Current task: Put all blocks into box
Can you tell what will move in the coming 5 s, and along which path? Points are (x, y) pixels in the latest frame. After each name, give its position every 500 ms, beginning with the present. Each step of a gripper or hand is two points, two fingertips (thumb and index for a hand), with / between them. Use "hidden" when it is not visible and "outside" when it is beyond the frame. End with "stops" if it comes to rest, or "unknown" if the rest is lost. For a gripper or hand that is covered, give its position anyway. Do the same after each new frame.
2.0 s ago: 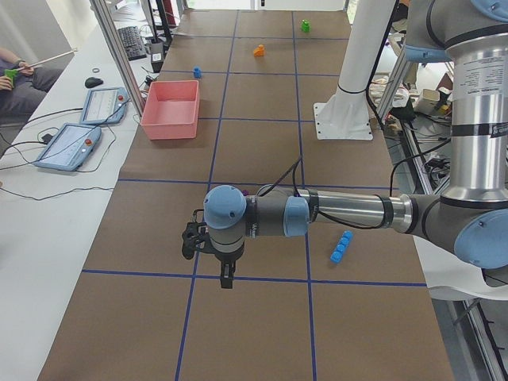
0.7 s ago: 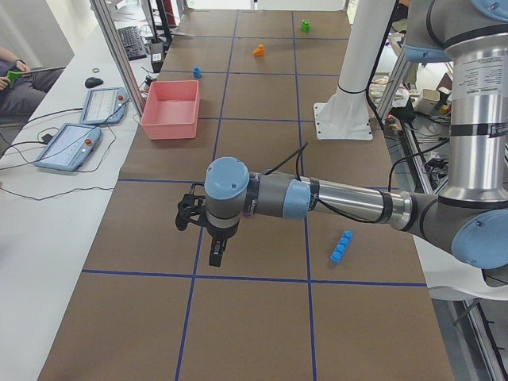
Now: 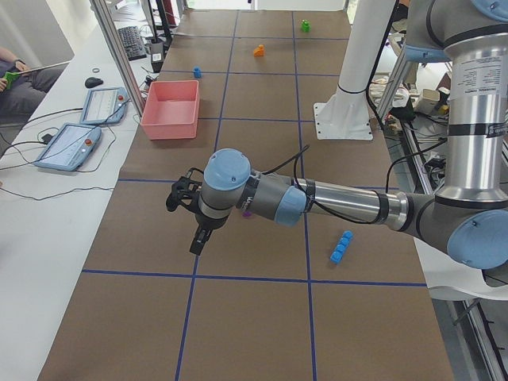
orange block: (259, 51) (259, 51) (259, 51) (259, 51) (259, 51) (248, 48) (234, 45) (211, 49) (188, 63) (180, 81) (183, 89)
hand on the left: (5, 80)/(7, 84) (5, 80)/(8, 84) (6, 81)/(8, 85) (6, 82)/(9, 86) (6, 84)/(9, 88) (6, 86)/(9, 90) (6, 88)/(9, 92) (7, 89)/(10, 93) (6, 89)/(9, 94) (2, 90)/(5, 94) outside
hand on the right: (22, 68)/(29, 71) (35, 67)/(44, 69) (44, 66)/(54, 67) (44, 66)/(54, 67) (44, 67)/(53, 67) (45, 66)/(54, 67) (46, 66)/(55, 67) (41, 68)/(51, 68) (35, 71)/(44, 71) stops
robot's right gripper: (250, 4)/outside (250, 22)/(247, 17) (255, 41)/(253, 34) (259, 49)/(256, 42) (261, 53)/(259, 46) (261, 53)/(260, 50) (244, 47)/(243, 45) (214, 48)/(214, 45) (186, 65)/(187, 62) (183, 84)/(185, 80) (185, 90)/(186, 85)

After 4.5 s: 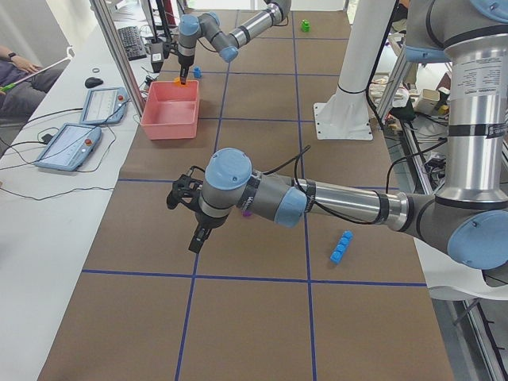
orange block: (179, 81) (183, 89) (188, 97) (190, 102) stops
purple block: (246, 204) (246, 204) (246, 204) (246, 204) (246, 204) (246, 204) (246, 204) (246, 204) (246, 204) (243, 190) (240, 173)
hand on the left: (2, 90)/(5, 94) outside outside outside outside outside (9, 104)/(13, 110) (12, 106)/(14, 113) stops
hand on the right: (33, 71)/(41, 71) (32, 71)/(41, 72) (32, 71)/(41, 72) (35, 70)/(44, 71) (41, 68)/(51, 67) (48, 65)/(58, 64) (49, 65)/(59, 63) (49, 65)/(59, 63) (48, 65)/(57, 63) (45, 64)/(54, 64) (41, 64)/(51, 64)
robot's left gripper: (196, 246)/(210, 220) (196, 246)/(210, 220) (196, 243)/(210, 217) (201, 220)/(220, 198) (214, 203)/(235, 188) (228, 200)/(249, 192) (235, 202)/(255, 194) (233, 204)/(253, 196) (237, 205)/(254, 198) (242, 201)/(249, 198) (237, 179)/(242, 173)
robot's right gripper: (184, 84)/(185, 80) (185, 90)/(186, 85) (183, 89)/(186, 77) (195, 67)/(197, 57) (225, 40)/(224, 32) (244, 21)/(242, 14) (249, 13)/(246, 6) stops

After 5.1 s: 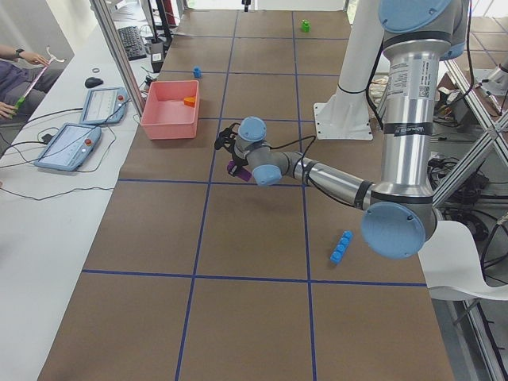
purple block: (240, 171) (211, 143) (183, 116) (172, 110) (179, 123) hidden hidden hidden hidden hidden hidden
small blue block: (197, 72) hidden hidden hidden hidden hidden hidden hidden hidden (165, 69) (169, 79)
robot's left gripper: (235, 174)/(240, 168) (207, 132)/(208, 125) (176, 108)/(175, 101) (172, 107)/(171, 98) (181, 107)/(181, 92) (188, 114)/(190, 99) (189, 114)/(191, 99) (189, 114)/(191, 99) (192, 116)/(194, 100) (200, 132)/(207, 117) (202, 134)/(209, 120)
robot's right gripper: (246, 12)/(244, 6) (233, 16)/(231, 9) (215, 22)/(213, 15) (204, 34)/(203, 26) (200, 49)/(200, 41) (194, 67)/(197, 58) (195, 76)/(199, 68) (197, 76)/(198, 72) (184, 66)/(186, 63) (166, 66)/(169, 64) (166, 78)/(171, 74)

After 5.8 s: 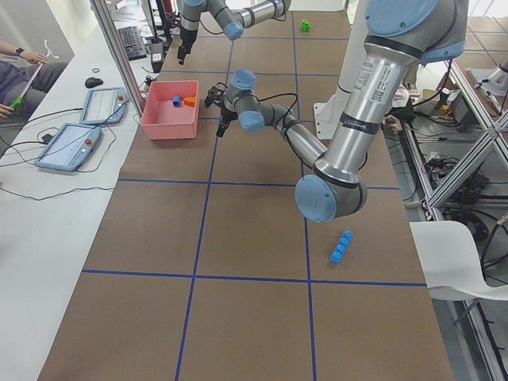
hand on the left: (12, 108)/(14, 113) (12, 107)/(14, 112) (12, 107)/(14, 112) (12, 107)/(14, 112) (12, 106)/(14, 112) (14, 103)/(16, 107) (19, 104)/(22, 109) (24, 104)/(28, 110) stops
robot's left gripper: (219, 136)/(227, 121) (246, 166)/(258, 152) (266, 202)/(285, 192) (297, 230)/(319, 222) (314, 242)/(339, 239) (312, 249)/(337, 248) (320, 247)/(344, 247) (325, 250)/(349, 250) (325, 254)/(349, 254) (326, 257)/(345, 257) (327, 258)/(346, 257)
robot's right gripper: (181, 64)/(188, 54) (200, 48)/(204, 39) (212, 36)/(215, 28) (215, 35)/(217, 26) stops

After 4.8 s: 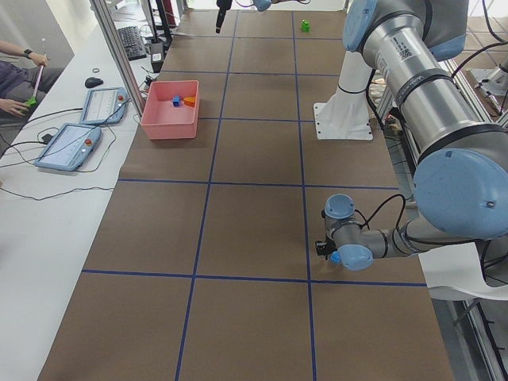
long blue block: (341, 247) (341, 247) (341, 247) (341, 247) (335, 238) (320, 210) (303, 178) (283, 146) (254, 117) (221, 99) (190, 89)
hand on the left: (25, 104)/(29, 110) (24, 102)/(28, 108) (23, 101)/(26, 106) (22, 99)/(25, 104) (20, 97)/(23, 101) (17, 96)/(20, 100) (14, 96)/(17, 100) stops
robot's left gripper: (326, 257)/(346, 257) (327, 258)/(346, 257) (328, 259)/(345, 258) (331, 259)/(341, 259) (331, 252)/(340, 251) (328, 230)/(336, 226) (319, 192)/(324, 186) (295, 158)/(300, 151) (267, 129)/(271, 123) (236, 107)/(239, 101) (201, 99)/(204, 93)
robot's right gripper: (218, 33)/(221, 25) (218, 34)/(221, 25) (218, 34)/(221, 25) (218, 34)/(221, 25) (218, 33)/(221, 24) (217, 31)/(220, 23) (216, 26)/(219, 18) (220, 16)/(221, 8) (230, 8)/(230, 0) (243, 9)/(241, 1) (256, 11)/(254, 4)

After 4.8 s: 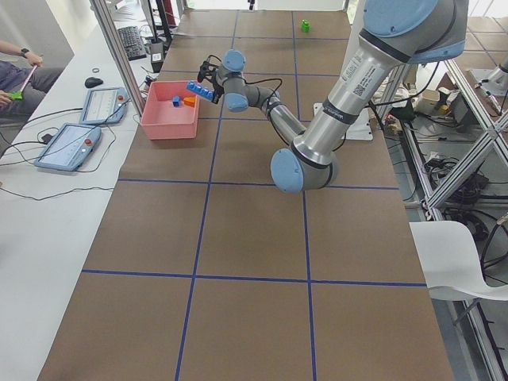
long blue block: (201, 90) (176, 87) (172, 94) (172, 103) (172, 110) stops
hand on the left: (9, 94)/(12, 98) (13, 95)/(16, 99) (15, 96)/(18, 100) (17, 96)/(20, 100) (20, 98)/(23, 102) (25, 101)/(29, 105) (26, 102)/(30, 107) (27, 103)/(30, 108) stops
hand on the right: (36, 64)/(42, 64) (37, 64)/(44, 64) (40, 63)/(47, 63) (43, 63)/(50, 63) (47, 61)/(54, 61) (51, 57)/(58, 57) (53, 58)/(61, 57) (53, 59)/(61, 58) (52, 62)/(59, 61) (50, 63)/(57, 63) (47, 63)/(54, 63)
robot's left gripper: (214, 101)/(217, 95) (189, 96)/(191, 90) (180, 98)/(182, 90) (185, 92)/(190, 78) (189, 91)/(196, 77) (190, 88)/(197, 74) (191, 83)/(198, 69) (192, 77)/(200, 63) (192, 73)/(202, 60) stops
robot's right gripper: (251, 10)/(249, 3) (261, 12)/(259, 5) (268, 13)/(266, 7) (284, 14)/(282, 7) (302, 11)/(304, 5) (306, 13)/(311, 9) (302, 13)/(308, 10) (302, 20)/(306, 15) (301, 24)/(305, 18) stops

